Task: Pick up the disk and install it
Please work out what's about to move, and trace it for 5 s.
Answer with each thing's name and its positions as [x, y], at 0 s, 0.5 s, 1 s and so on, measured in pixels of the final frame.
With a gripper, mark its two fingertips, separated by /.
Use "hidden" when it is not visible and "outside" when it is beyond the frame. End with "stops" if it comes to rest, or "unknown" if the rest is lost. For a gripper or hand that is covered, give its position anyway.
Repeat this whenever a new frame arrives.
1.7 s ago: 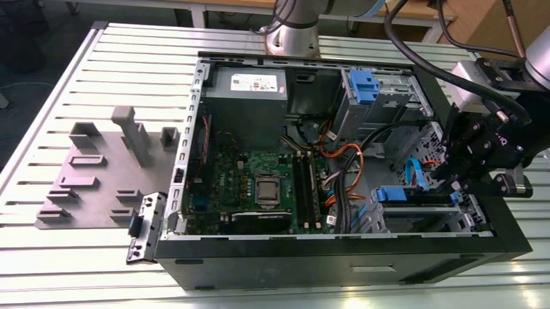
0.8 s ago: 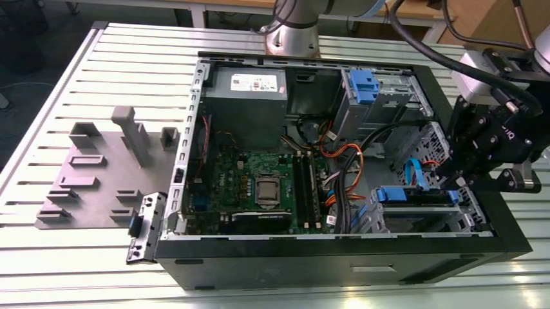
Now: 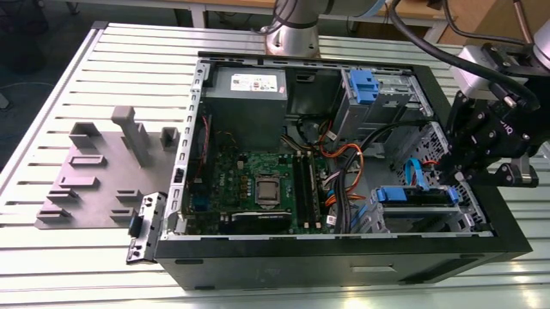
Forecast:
gripper: [445, 169]/[450, 181] [442, 164]/[447, 176] [440, 162]/[445, 174] [440, 161]/[446, 173] [442, 160]/[448, 172] [447, 160]/[453, 172] [452, 161]/[457, 173] [451, 162]/[457, 174] [451, 162]/[457, 174] [453, 166]/[455, 170] [453, 166]/[455, 170]

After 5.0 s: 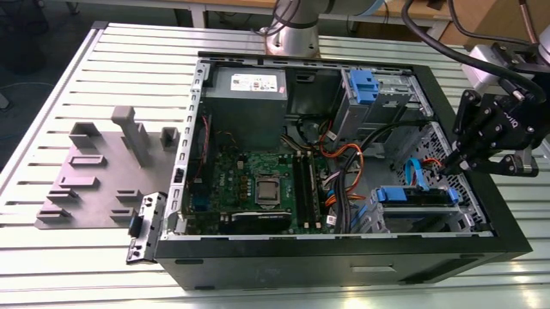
SATA power cable with orange wires: [433, 164] [429, 163] [428, 165] [429, 167] [429, 170] [430, 173] stops
gripper: [453, 166]/[455, 170] [449, 166]/[451, 170] [446, 167]/[448, 171] [448, 172]/[450, 176] [449, 176]/[451, 181] [450, 180]/[452, 185] [449, 183]/[451, 188] [448, 185]/[450, 189] stops

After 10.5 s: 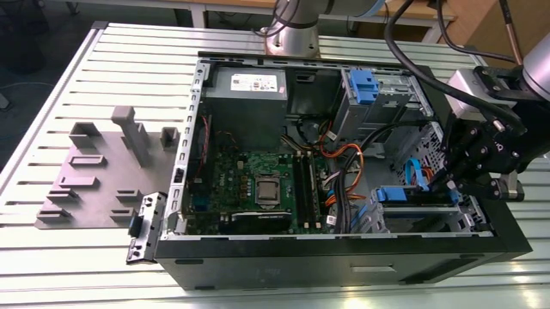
gripper: [441, 184]/[443, 188] [442, 184]/[443, 189] [440, 186]/[442, 190] [439, 187]/[441, 191] [439, 187]/[441, 191] [439, 187]/[440, 192] [437, 185]/[441, 194] [438, 182]/[443, 195] [443, 177]/[448, 190] [448, 172]/[454, 185] [444, 172]/[450, 185]

